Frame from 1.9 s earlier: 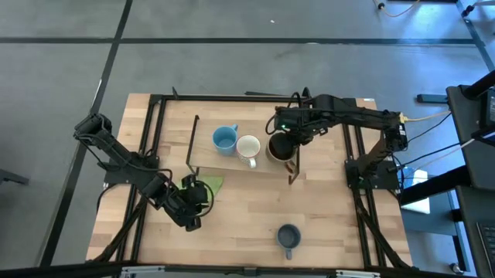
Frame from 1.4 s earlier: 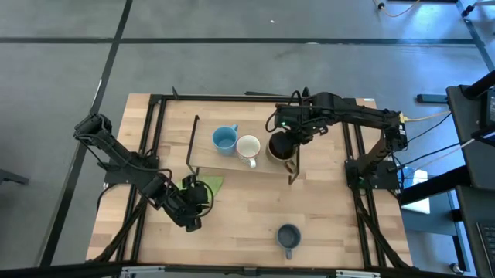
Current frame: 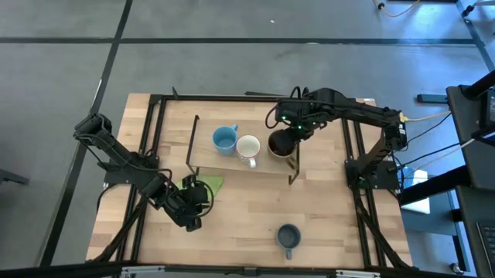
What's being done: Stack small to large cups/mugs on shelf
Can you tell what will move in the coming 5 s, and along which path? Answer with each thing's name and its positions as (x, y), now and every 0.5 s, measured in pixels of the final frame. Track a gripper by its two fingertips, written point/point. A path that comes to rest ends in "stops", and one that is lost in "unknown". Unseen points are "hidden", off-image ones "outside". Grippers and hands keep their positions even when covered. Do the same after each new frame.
small gray mug: (288, 238) (288, 238) (288, 238) (288, 238) (288, 238) (289, 238) (288, 239) (282, 242) (277, 244) (268, 247) (266, 248)
robot's right gripper: (291, 142)/(294, 140) (288, 137)/(292, 134) (292, 149)/(295, 147) (311, 202)/(314, 198) (299, 227)/(303, 225) (297, 233)/(300, 231) (297, 233)/(300, 232) (292, 235)/(296, 233) (292, 239)/(295, 238) (282, 237)/(285, 236) (280, 241)/(283, 239)

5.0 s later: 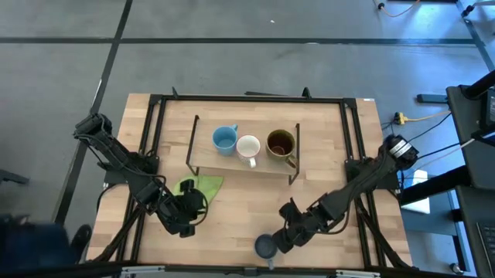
small gray mug: (266, 248) (262, 253) (256, 253) (237, 236) (233, 226) (231, 222) (230, 219) stops
robot's left gripper: (206, 209)/(206, 213) (205, 211)/(205, 214) (203, 213)/(203, 217) (202, 214)/(202, 218) (202, 214)/(202, 217) (201, 213)/(201, 216) (202, 212)/(202, 216) (210, 216)/(209, 219) (220, 219)/(218, 222) (222, 217)/(220, 220) (222, 221)/(220, 224)
robot's right gripper: (280, 241)/(283, 239) (273, 253)/(276, 251) (260, 244)/(262, 242) (247, 228)/(248, 228) (241, 218)/(242, 217) (235, 218)/(237, 217) (234, 216)/(237, 213) (244, 212)/(247, 207) (271, 187)/(275, 182) (281, 187)/(286, 183) (284, 186)/(289, 182)

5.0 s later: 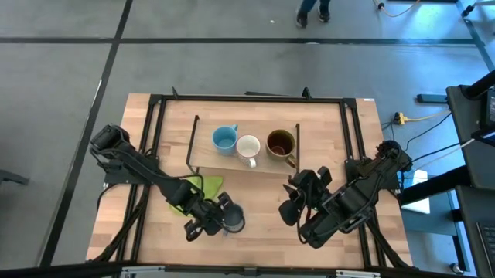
small gray mug: (232, 217) (237, 214) (237, 213) (236, 214) (230, 209) (209, 192) (187, 175) (196, 169) (202, 163) (202, 159) (203, 158)
robot's left gripper: (222, 221)/(220, 224) (228, 217)/(226, 220) (229, 216)/(226, 219) (229, 217)/(226, 219) (227, 217)/(226, 218) (213, 208)/(213, 208) (181, 183)/(181, 184) (195, 174)/(194, 174) (197, 171)/(197, 171) (197, 168)/(197, 169) (199, 166)/(199, 167)

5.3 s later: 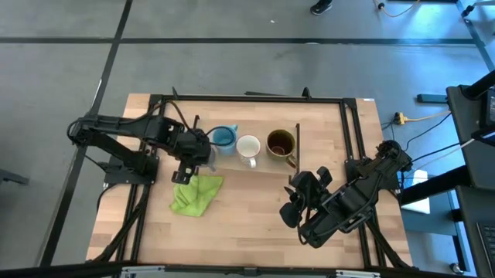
robot's left gripper: (200, 164)/(200, 164) (198, 163)/(198, 164) (200, 163)/(199, 165) (200, 162)/(200, 165) (194, 157)/(193, 160) (184, 147)/(183, 151) (183, 169)/(182, 173) (182, 182)/(181, 186) (165, 189)/(161, 192) (123, 220)/(117, 222) (148, 217)/(144, 219)
robot's right gripper: (285, 188)/(289, 184) (285, 189)/(290, 185) (285, 189)/(290, 185) (285, 189)/(290, 185) (285, 183)/(289, 178) (312, 155)/(316, 151) (326, 155)/(328, 151) (329, 154)/(330, 151) (330, 155)/(332, 151) (341, 176)/(341, 171) (331, 176)/(331, 171)

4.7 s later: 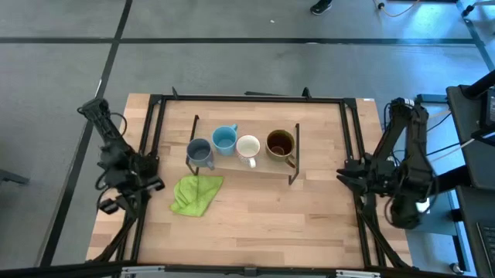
robot's left gripper: (140, 219)/(135, 221) (152, 218)/(148, 220) (180, 199)/(177, 202) (182, 191)/(179, 194) (180, 186)/(178, 189) (173, 189)/(170, 193) stops
robot's right gripper: (338, 177)/(338, 171) (329, 176)/(329, 171) (325, 172)/(326, 168) (331, 174)/(330, 170) (353, 165)/(352, 160) (403, 210)/(395, 197) (295, 130)/(293, 121) (331, 110)/(331, 103) (355, 127)/(354, 122) (325, 135)/(326, 130) (316, 140)/(317, 136)

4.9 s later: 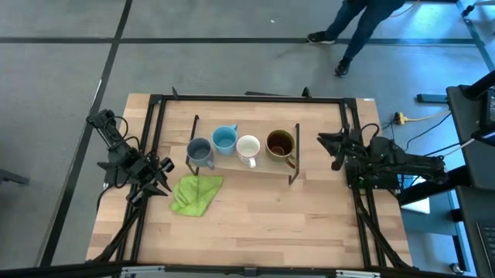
robot's left gripper: (171, 193)/(168, 196) (171, 191)/(168, 195) (172, 192)/(169, 195) (168, 185)/(164, 188) (132, 163)/(128, 166) (124, 148)/(119, 152) (146, 124)/(144, 128) (155, 101)/(156, 104) (149, 91)/(151, 94) stops
robot's right gripper: (317, 138)/(318, 134) (315, 141)/(317, 137) (316, 142)/(318, 138) (317, 139)/(318, 136) (322, 126)/(322, 121) (292, 96)/(294, 91) (305, 66)/(310, 61) (304, 95)/(308, 91) (288, 112)/(292, 109) (288, 129)/(291, 127) (289, 137)/(292, 135)

